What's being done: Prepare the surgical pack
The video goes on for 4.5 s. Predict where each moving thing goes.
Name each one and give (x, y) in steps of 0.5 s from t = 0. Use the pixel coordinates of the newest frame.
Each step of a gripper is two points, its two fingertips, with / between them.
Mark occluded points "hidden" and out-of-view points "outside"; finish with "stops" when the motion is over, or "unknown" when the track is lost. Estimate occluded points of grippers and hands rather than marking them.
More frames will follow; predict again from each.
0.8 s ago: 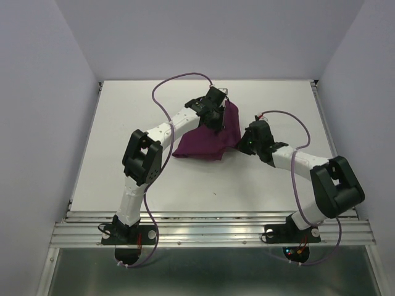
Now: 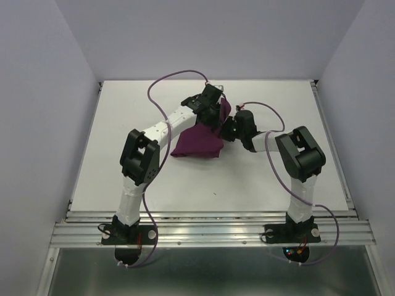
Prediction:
left gripper: (212, 129)/(216, 128) (208, 126)/(212, 125) (207, 126)/(211, 125) (209, 126)/(213, 125) (214, 128)/(218, 127) (212, 126)/(217, 125) (200, 117)/(206, 116) (169, 129)/(175, 126) (170, 146)/(174, 142) (158, 130)/(165, 125)
right gripper: (219, 135)/(221, 131) (215, 131)/(217, 128) (214, 130)/(216, 126) (216, 129)/(218, 125) (231, 134)/(233, 130) (240, 140)/(243, 136) (233, 142)/(235, 138) (225, 142)/(227, 138) (220, 146)/(222, 141) (266, 120)/(275, 126)

